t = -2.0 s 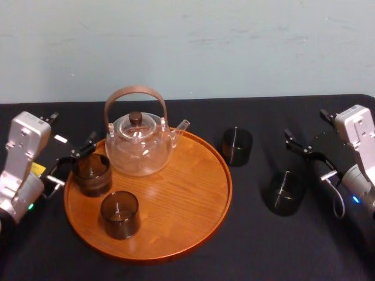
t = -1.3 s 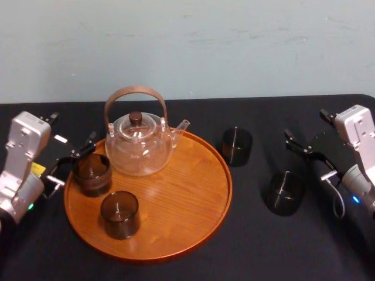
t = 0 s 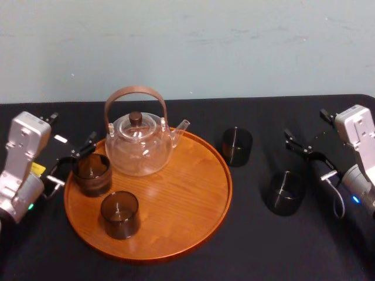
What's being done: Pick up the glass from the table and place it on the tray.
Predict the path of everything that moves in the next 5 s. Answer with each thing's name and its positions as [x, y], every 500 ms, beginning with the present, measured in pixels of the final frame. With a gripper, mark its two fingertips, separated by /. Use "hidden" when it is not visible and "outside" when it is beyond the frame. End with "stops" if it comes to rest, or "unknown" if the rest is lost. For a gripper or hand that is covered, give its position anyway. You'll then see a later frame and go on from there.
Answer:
robot's right gripper: [289, 129]/[322, 112] [294, 131]/[327, 114] [297, 139]/[329, 124] [306, 171]/[337, 153] [310, 191]/[340, 171] [299, 208]/[327, 186] [290, 207]/[317, 186] [282, 207]/[307, 186] [275, 199]/[299, 179] [271, 194]/[295, 175] [272, 193]/[294, 175]

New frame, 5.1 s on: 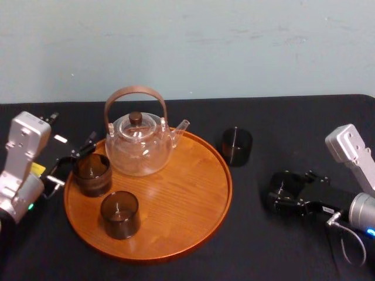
smoky brown glass cup: [285, 193] [286, 192] [279, 180] [244, 170] [211, 180] [201, 194] [199, 204] [197, 207] [195, 207] [193, 208] [192, 209]
robot's right gripper: [272, 193]/[294, 175] [272, 193]/[294, 175] [264, 180]/[286, 161] [227, 171]/[247, 149] [195, 186]/[213, 161] [188, 199]/[204, 173] [185, 209]/[201, 183] [183, 212]/[199, 186] stops

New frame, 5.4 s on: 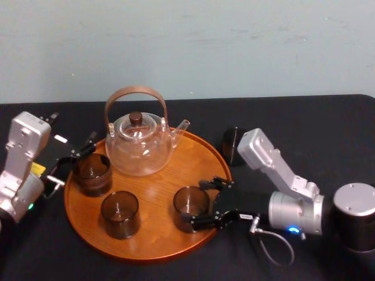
robot's right gripper: [183, 213]/[200, 184] [206, 217]/[223, 188] [238, 205]/[257, 178] [256, 172]/[282, 156] [254, 161]/[281, 147] [242, 151]/[269, 137] [233, 148]/[258, 133] [227, 146]/[252, 131] [224, 145]/[249, 131] stops

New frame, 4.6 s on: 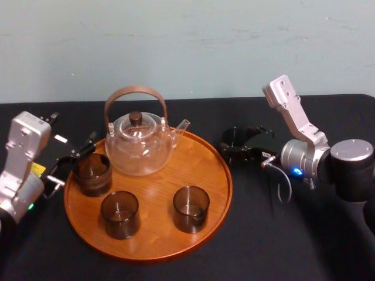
smoky brown glass cup: [236, 147] [236, 147] [236, 147] [239, 135] [224, 135] [204, 138] [196, 154] [197, 159] [199, 163] stops
robot's right gripper: [223, 144]/[248, 130] [224, 144]/[247, 131] [224, 144]/[247, 131] [228, 133]/[251, 120] [219, 119]/[241, 103] [193, 139]/[213, 119] [186, 154]/[204, 134] [187, 160]/[206, 140] [189, 165]/[208, 144] [189, 166]/[209, 143] [191, 167]/[211, 144]

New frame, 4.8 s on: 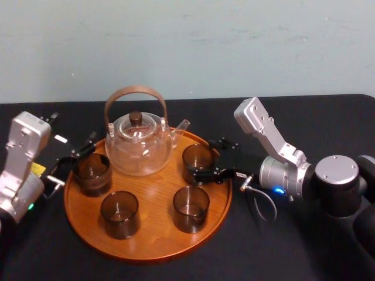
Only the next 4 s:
robot's right gripper: [189, 166]/[209, 143] [200, 171]/[220, 148] [232, 167]/[253, 144] [256, 139]/[286, 123] [262, 142]/[293, 129] stops

